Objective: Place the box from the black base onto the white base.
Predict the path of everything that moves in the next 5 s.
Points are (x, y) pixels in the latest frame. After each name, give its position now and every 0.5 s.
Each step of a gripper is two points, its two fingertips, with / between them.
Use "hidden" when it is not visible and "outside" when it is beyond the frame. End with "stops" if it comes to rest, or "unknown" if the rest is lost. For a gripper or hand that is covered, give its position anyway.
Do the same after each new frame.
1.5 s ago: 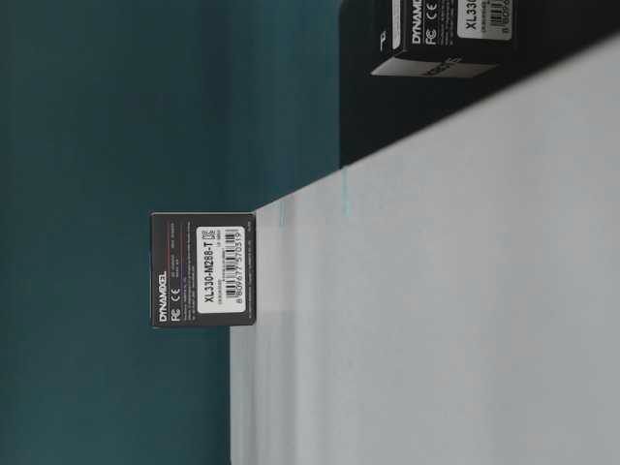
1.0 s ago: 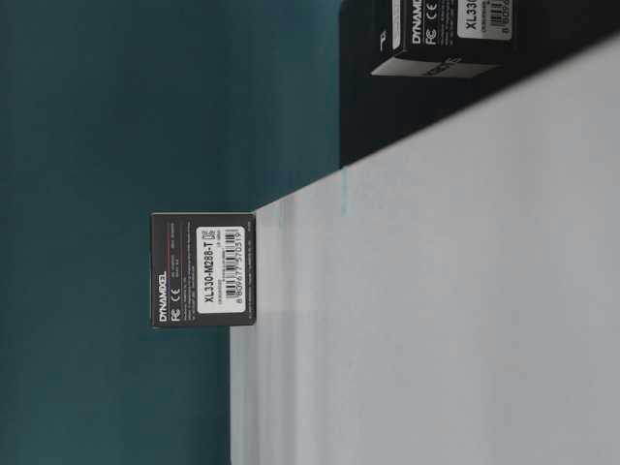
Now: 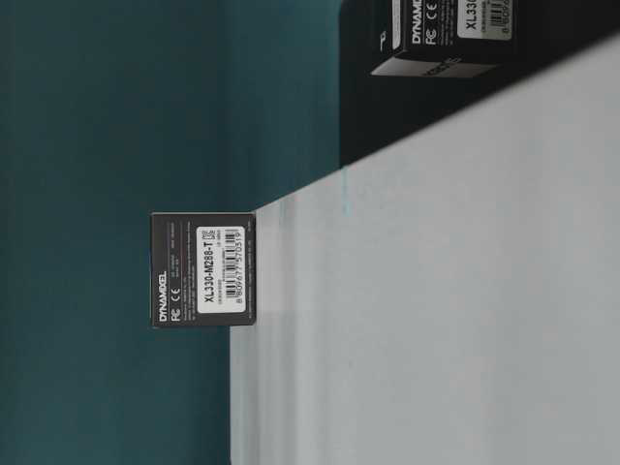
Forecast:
black Dynamixel box: (444, 12) (444, 12) (444, 12) (444, 12) (444, 12) (436, 8) (390, 43) (289, 139) (187, 236) (160, 278) (189, 281)
black robot gripper: outside outside outside outside (463, 0)/(438, 8) (460, 0)/(437, 3) (419, 38)/(400, 37) (321, 139)/(307, 133) (222, 239)/(214, 230) (197, 282)/(191, 272) (229, 283)/(220, 273)

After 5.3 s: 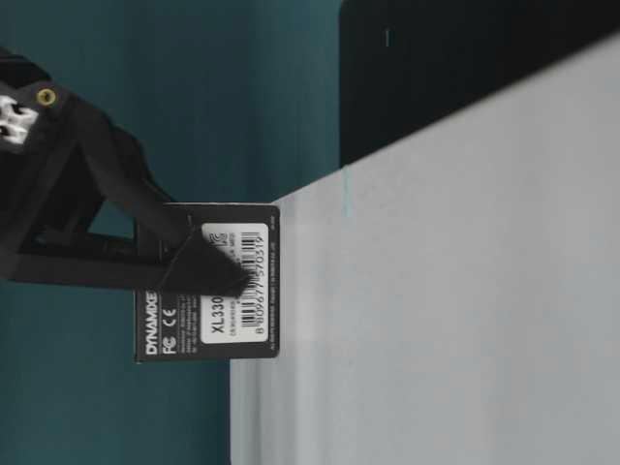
black robot gripper: (249, 284)/(238, 273) (203, 272)/(202, 256) (152, 257)/(163, 236) (9, 141)/(44, 149) (0, 47)/(16, 67) outside outside outside outside outside outside

